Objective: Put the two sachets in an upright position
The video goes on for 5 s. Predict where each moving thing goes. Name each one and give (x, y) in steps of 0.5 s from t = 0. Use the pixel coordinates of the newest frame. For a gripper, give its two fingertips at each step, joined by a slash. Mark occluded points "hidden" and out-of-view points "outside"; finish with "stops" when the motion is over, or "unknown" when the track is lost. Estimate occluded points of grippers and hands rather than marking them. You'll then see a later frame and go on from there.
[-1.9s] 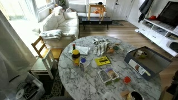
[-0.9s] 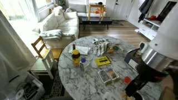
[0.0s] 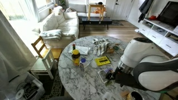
gripper: (121, 86)/(108, 83) (120, 86)/(108, 82) (115, 85)/(106, 79) (110, 82)/(104, 78) (111, 80)/(104, 75) (114, 82)/(106, 75) (115, 84)/(106, 77) (111, 85)/(105, 80) (111, 85)/(105, 79) (111, 85)/(107, 82) (111, 83)/(108, 80)

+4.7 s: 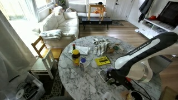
white sachet with dark contents: (106, 77) (105, 76) (105, 75) (107, 74) (108, 73) (107, 73) (106, 73) (105, 72) (104, 71) stops
gripper: (111, 84)/(107, 81) (110, 81)/(109, 80) (110, 81)/(109, 80) (112, 78)/(111, 77) (115, 76)/(114, 75) (112, 76)/(111, 76) (110, 74)/(109, 74) (109, 73)/(108, 73) (106, 72)/(105, 72) (105, 72)/(103, 72) (107, 72)/(102, 72)

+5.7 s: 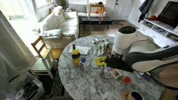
small jar with red lid: (127, 80) (127, 80) (127, 80) (127, 80) (127, 80) (127, 80) (127, 80) (127, 72) (127, 68) hidden hidden
gripper: (119, 68)/(108, 66) (118, 70)/(107, 67) (119, 69)/(108, 67) (127, 66)/(117, 69) (130, 71)/(122, 76) (131, 75)/(124, 79) (131, 78)/(126, 82) (130, 71)/(125, 73) (128, 66)/(122, 67) (131, 68)/(120, 68) (130, 78)/(119, 75)

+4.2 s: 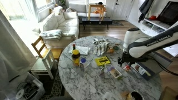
gripper: (129, 66)/(121, 66) (131, 73)/(120, 71) (129, 78)/(118, 74) (126, 78)/(116, 73) (123, 78)/(118, 75) (124, 78)/(116, 74) (125, 78)/(116, 72) (122, 77)/(114, 73) (119, 76)/(116, 75) (119, 75)/(117, 74) (122, 74)/(120, 72)

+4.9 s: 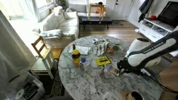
purple and beige sachet: (115, 71) (117, 70) (120, 70) (122, 70) hidden hidden hidden hidden hidden hidden hidden
gripper: (122, 74)/(119, 73) (124, 72)/(121, 71) (128, 68)/(125, 68) (130, 67)/(126, 67) (134, 64)/(130, 65) (133, 65)/(131, 66) (132, 64)/(129, 66) (130, 64)/(128, 66) (129, 64)/(127, 66) stops

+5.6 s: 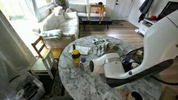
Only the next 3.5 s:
gripper: (128, 65)/(127, 68) (129, 66)/(126, 69) (130, 64)/(124, 72) (129, 67)/(122, 75) (133, 56)/(123, 63) (133, 55)/(122, 60) (137, 54)/(125, 57) (137, 51)/(124, 53)

